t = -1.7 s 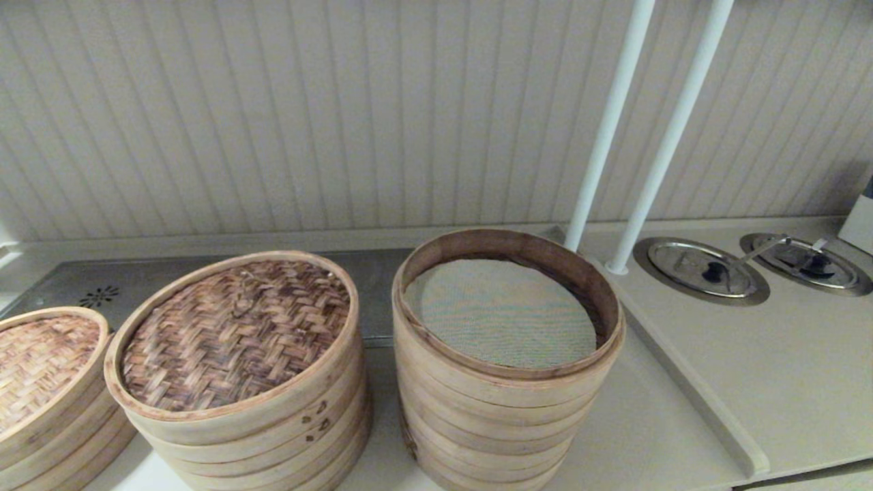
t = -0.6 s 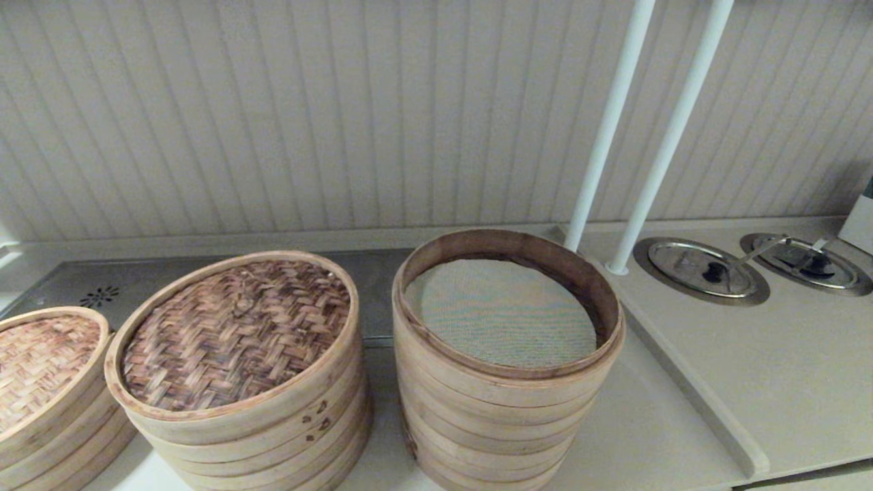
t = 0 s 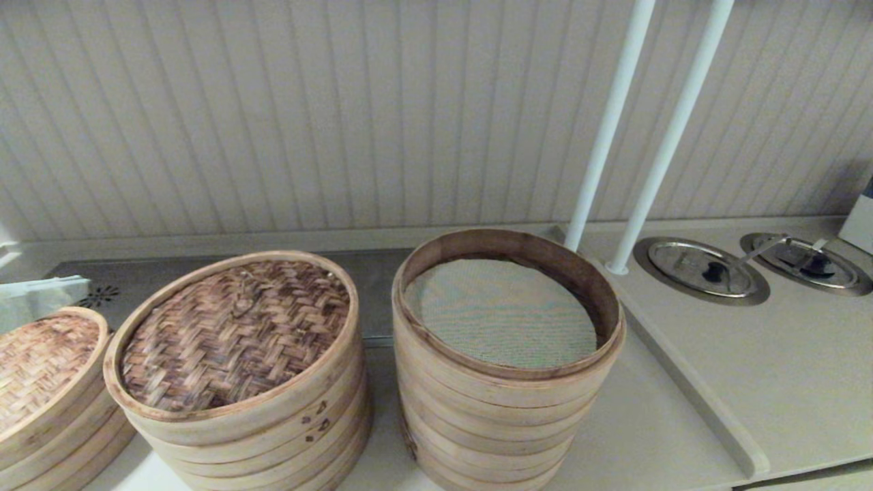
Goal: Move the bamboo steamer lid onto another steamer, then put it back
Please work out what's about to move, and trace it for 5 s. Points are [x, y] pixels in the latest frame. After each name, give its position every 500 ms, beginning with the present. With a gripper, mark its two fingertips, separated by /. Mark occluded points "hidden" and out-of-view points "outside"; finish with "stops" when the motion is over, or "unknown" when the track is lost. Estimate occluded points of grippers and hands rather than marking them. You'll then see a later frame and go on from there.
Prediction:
robot's left gripper: [81, 282]/[83, 282] [195, 293]/[197, 293] [189, 283]/[225, 288] [205, 271]/[264, 279] [206, 272]/[274, 281] [210, 275]/[280, 286] [202, 279]/[275, 293] [211, 285]/[260, 294] [236, 292]/[237, 293] [235, 288]/[236, 289] [230, 268]/[231, 268]

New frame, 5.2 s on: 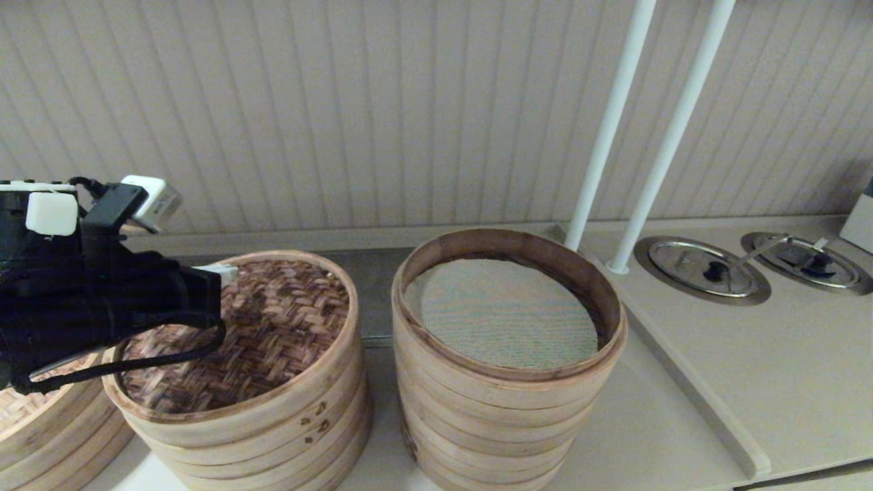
dark woven bamboo steamer lid: [233, 342] [233, 342] [233, 342] [233, 342] [233, 342] [233, 342] [232, 336] [230, 319] [228, 279] [257, 242] [341, 238]
robot's left gripper: [232, 269]/[233, 269] [221, 277]/[262, 285] [223, 289]/[282, 303] [234, 296]/[271, 305] [250, 307]/[251, 308] [252, 296]/[253, 296] [251, 280]/[252, 280] [243, 267]/[244, 268] [234, 216]/[235, 217] [276, 151]/[277, 151] [391, 138]/[393, 138]

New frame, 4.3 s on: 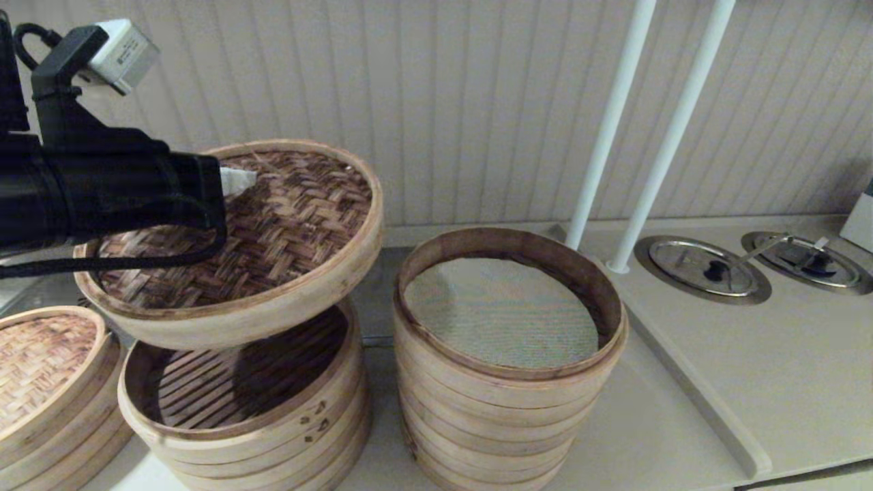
dark woven bamboo steamer lid: [229, 243] [313, 239] [397, 236] [475, 235] [486, 254] [497, 273] [503, 279] [505, 278] [508, 278] [513, 280] [517, 288]
robot's left gripper: [252, 173]/[253, 173] [355, 140]/[356, 140] [434, 138]/[435, 138] [478, 173]/[479, 174] [494, 203]/[496, 203] [499, 221]/[500, 222] [504, 226]/[505, 226] [504, 217]/[506, 217] [506, 222]/[507, 222] [509, 219]/[510, 219] [512, 226]/[514, 227]

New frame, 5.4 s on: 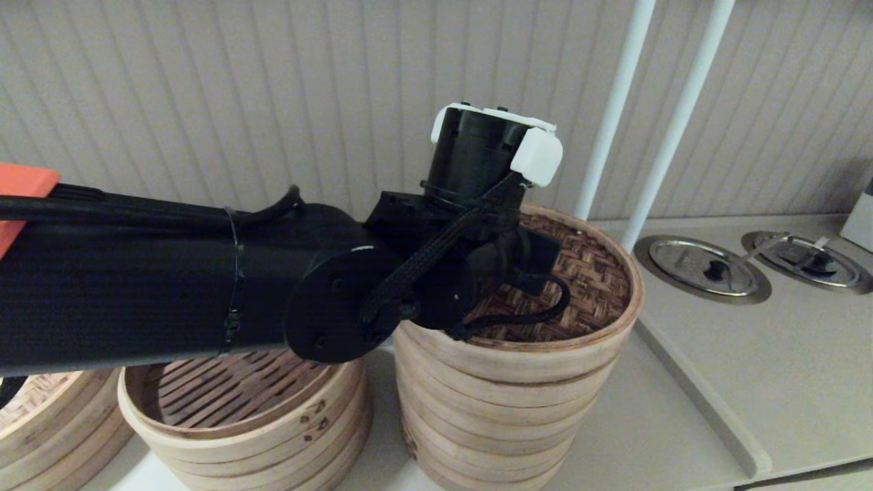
robot's left gripper: [515, 230]/[517, 230] [515, 232]/[516, 233] [517, 231]/[518, 232] [518, 227]/[519, 228] [520, 239]/[522, 239] [508, 232]/[530, 241] [480, 192]/[546, 215] [390, 182]/[468, 201] [207, 211]/[290, 219] [38, 339]/[128, 346] [12, 486]/[22, 488]

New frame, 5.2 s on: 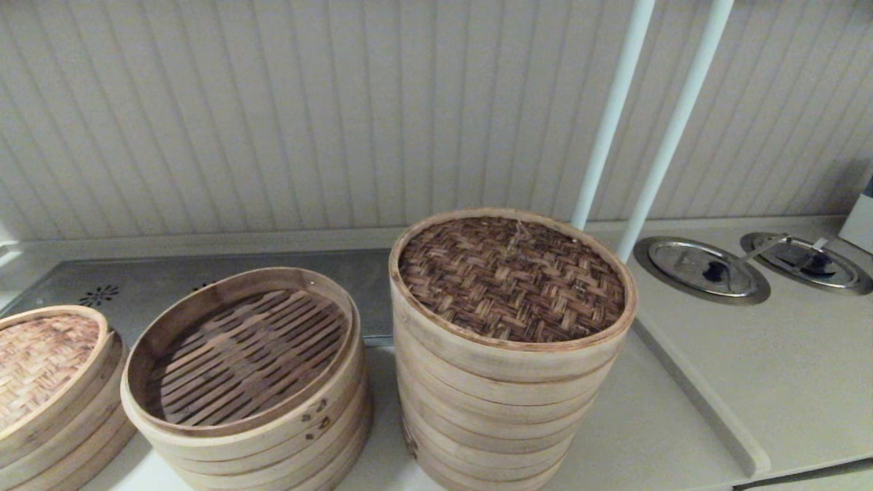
robot's left gripper: outside outside outside outside outside outside outside outside outside [213, 126]/[214, 126] [436, 163]/[479, 173]

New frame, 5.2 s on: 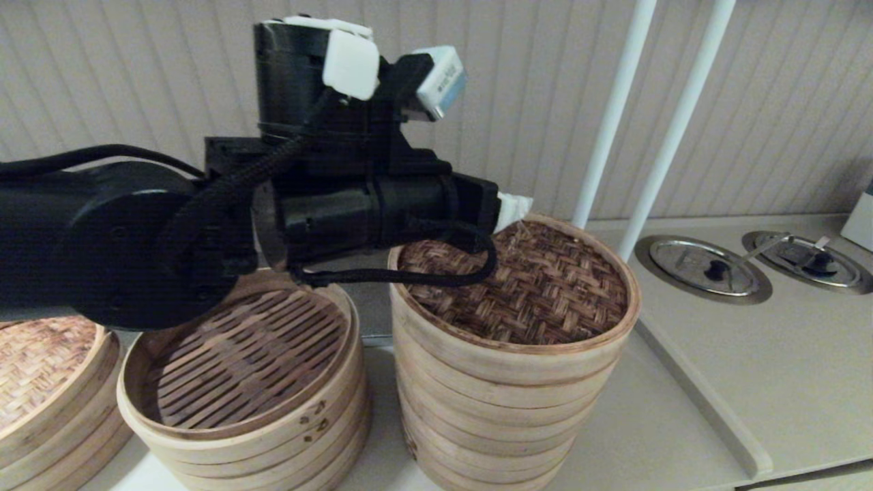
dark woven bamboo steamer lid: [513, 295] [513, 295] [513, 295] [513, 295] [513, 295] [514, 290] [512, 269] [490, 253] [446, 242] [398, 239] [357, 237]
robot's left gripper: [471, 184]/[528, 200] [488, 213]/[558, 240] [487, 224]/[559, 254] [497, 227]/[540, 246] [517, 237]/[519, 237] [518, 226]/[520, 226] [517, 204]/[519, 204] [494, 189]/[496, 190] [455, 180]/[457, 181] [408, 177]/[410, 178] [366, 175]/[368, 175]

